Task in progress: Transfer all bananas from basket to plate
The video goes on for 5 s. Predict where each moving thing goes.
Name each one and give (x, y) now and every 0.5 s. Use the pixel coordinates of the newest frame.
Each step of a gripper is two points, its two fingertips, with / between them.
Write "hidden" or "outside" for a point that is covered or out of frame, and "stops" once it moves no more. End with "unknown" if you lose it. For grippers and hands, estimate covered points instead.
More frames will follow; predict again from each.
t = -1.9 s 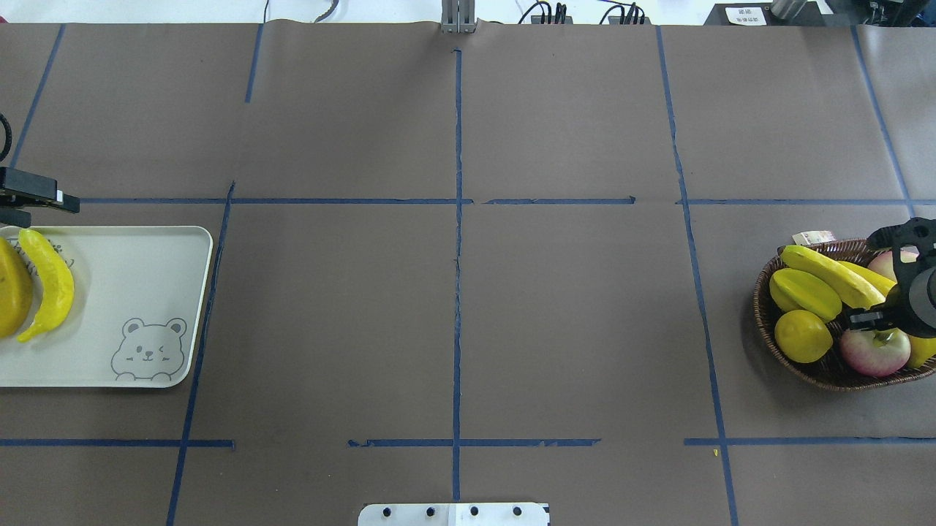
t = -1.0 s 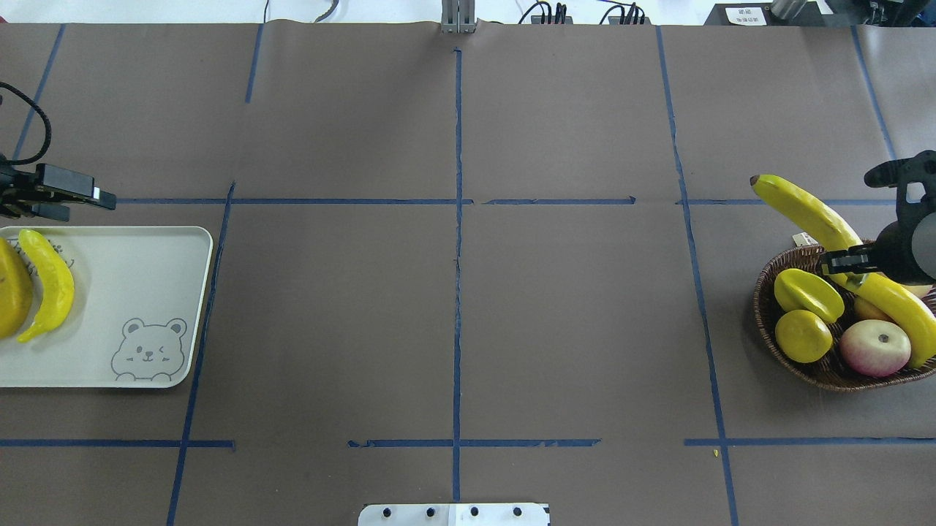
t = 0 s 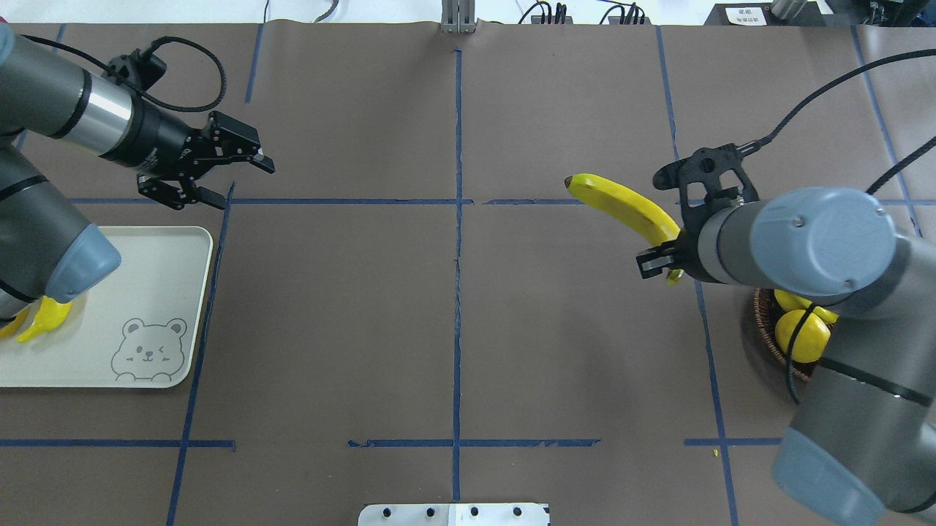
yellow banana: (632, 215) (535, 217) (485, 219) (468, 219) (462, 220) (462, 221) (462, 221) (462, 221) (462, 222) (447, 222) (423, 223)
robot's left gripper: (227, 202)/(272, 169) (297, 199)/(344, 160) (356, 205)/(401, 159) (406, 220)/(447, 172) (412, 225)/(452, 178) (415, 232)/(453, 186) (421, 231)/(454, 192) (425, 229)/(454, 195) (432, 222)/(448, 203) stops
robot's right gripper: (649, 256)/(677, 247) (562, 270)/(591, 262) (506, 273)/(534, 267) (488, 275)/(515, 269) (483, 275)/(511, 269) (484, 275)/(511, 269) (484, 276)/(511, 270) (483, 275)/(511, 269) (482, 274)/(510, 268) (466, 277)/(518, 267) (454, 278)/(518, 265)

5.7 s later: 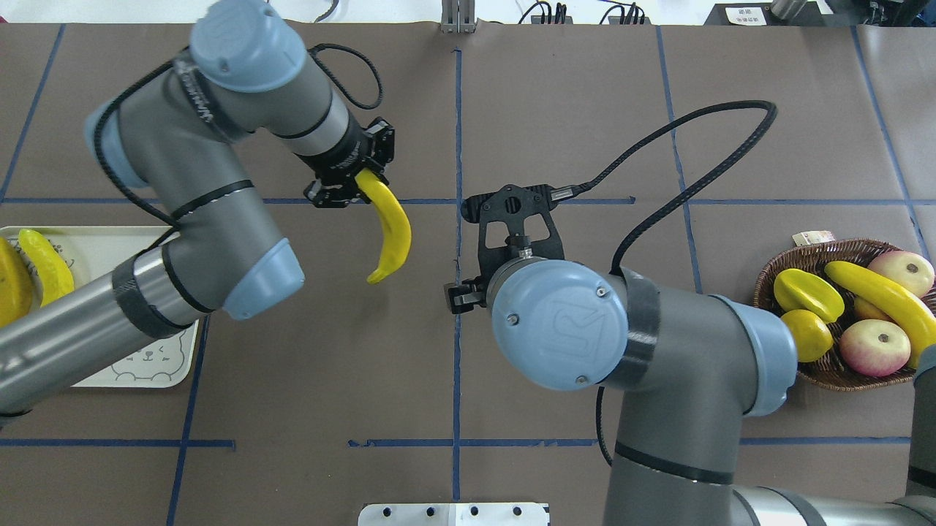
yellow banana: (389, 224) (287, 242) (185, 260) (125, 275) (118, 291) (103, 312) (93, 307) (84, 300) (86, 269) (82, 276) (82, 276)
robot's left gripper: (369, 198)/(384, 183) (252, 189)/(270, 175) (158, 212)/(183, 204) (108, 243)/(134, 235) (93, 263)/(116, 254) (80, 283)/(101, 274) (73, 286)/(93, 277) (67, 266)/(87, 258) (45, 229)/(80, 215) (35, 202)/(90, 180) (87, 202)/(140, 183)
robot's right gripper: (471, 287)/(539, 274) (538, 272)/(604, 255) (612, 247)/(676, 225) (639, 243)/(702, 220) (640, 243)/(704, 220) (640, 243)/(704, 220) (640, 242)/(704, 220) (639, 243)/(703, 220) (639, 244)/(703, 221) (661, 253)/(724, 230) (738, 282)/(800, 255)

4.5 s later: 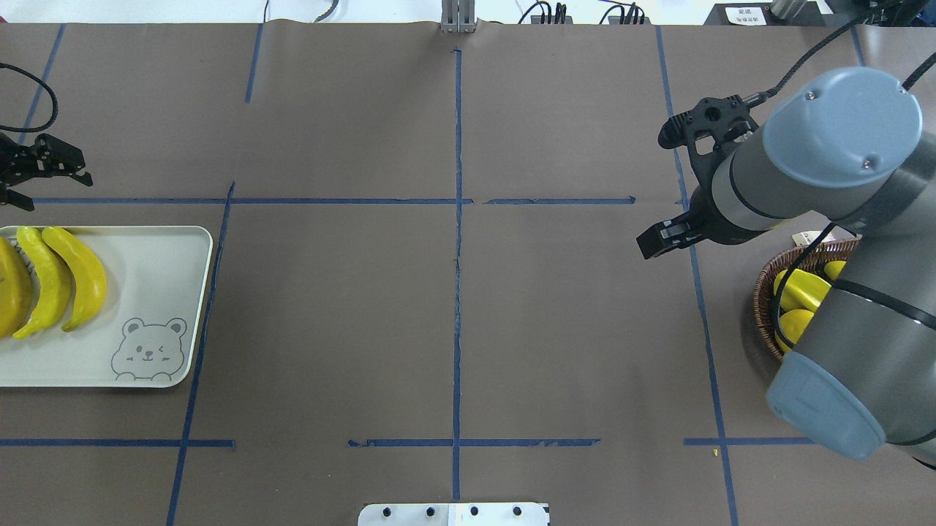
yellow banana: (892, 302) (892, 302) (892, 302) (892, 302) (892, 302) (892, 302) (889, 300) (892, 285) (889, 261) (813, 231) (675, 232)
robot's left gripper: (31, 205)/(86, 182) (84, 201)/(138, 182) (95, 206)/(149, 187) (96, 205)/(150, 187) (95, 206)/(149, 188) (95, 207)/(148, 189) (96, 208)/(149, 191) (97, 210)/(150, 192) (105, 213)/(158, 196) (134, 209)/(186, 192) (207, 204)/(257, 178)
robot's right gripper: (655, 251)/(719, 227) (728, 280)/(791, 253) (834, 299)/(887, 266) (879, 317)/(921, 285) (889, 327)/(928, 300) (891, 328)/(925, 306) (890, 321)/(908, 309) (893, 313)/(911, 301) (894, 284)/(913, 272) (807, 246)/(826, 239) (663, 244)/(682, 242)

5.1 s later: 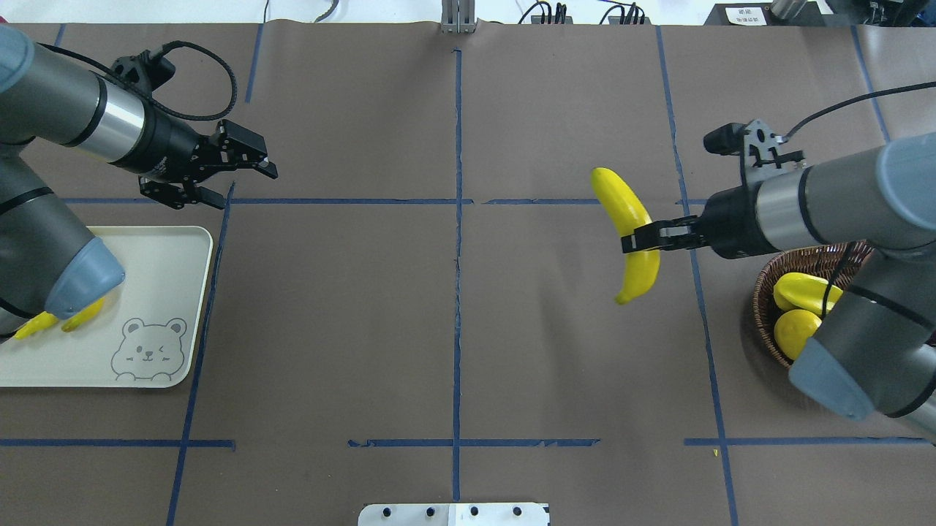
yellow banana: (632, 234) (534, 242) (460, 245) (420, 249) (416, 252) (411, 256) (414, 255) (390, 249) (311, 238) (217, 243) (148, 269)
robot's left gripper: (227, 202)/(276, 174) (296, 202)/(344, 166) (346, 209)/(394, 168) (380, 226)/(424, 187) (389, 227)/(428, 193) (398, 224)/(426, 198) (402, 220)/(422, 203) (384, 220)/(403, 203) (294, 197)/(310, 180) (202, 204)/(219, 187) (118, 243)/(138, 229)
robot's right gripper: (618, 247)/(638, 246) (496, 269)/(518, 269) (422, 268)/(446, 269) (406, 263)/(430, 265) (400, 264)/(425, 266) (397, 266)/(421, 268) (394, 265)/(424, 269) (399, 263)/(455, 272) (477, 252)/(536, 263) (572, 259)/(636, 257) (644, 259)/(708, 250)

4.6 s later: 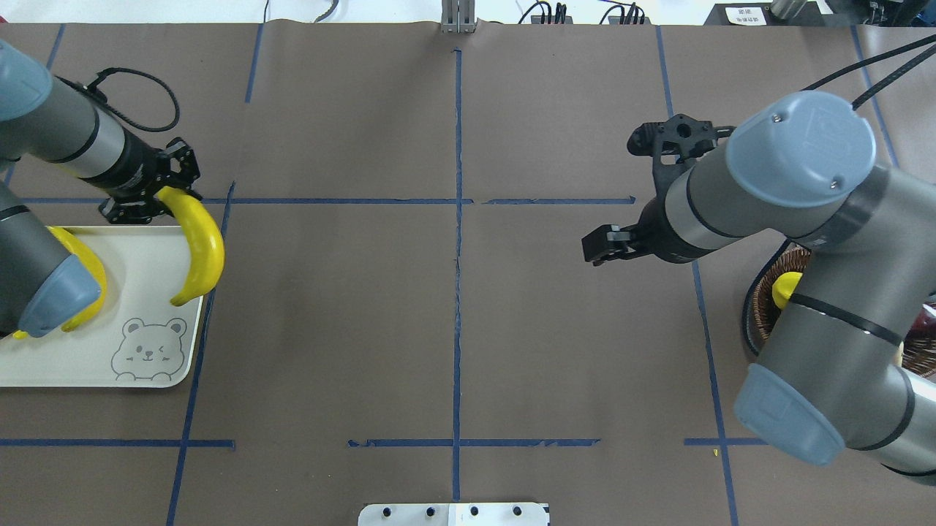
yellow banana: (200, 244) (136, 274) (127, 277) stops
robot's left gripper: (183, 212)/(201, 195) (112, 246)/(131, 232) (99, 245)/(118, 231) (44, 221)/(95, 193) outside/(16, 188) outside outside outside outside outside outside
robot's right gripper: (591, 260)/(655, 255) (647, 259)/(711, 250) (650, 260)/(713, 250) (658, 255)/(722, 245) (752, 245)/(813, 227) (887, 249)/outside outside outside outside stops

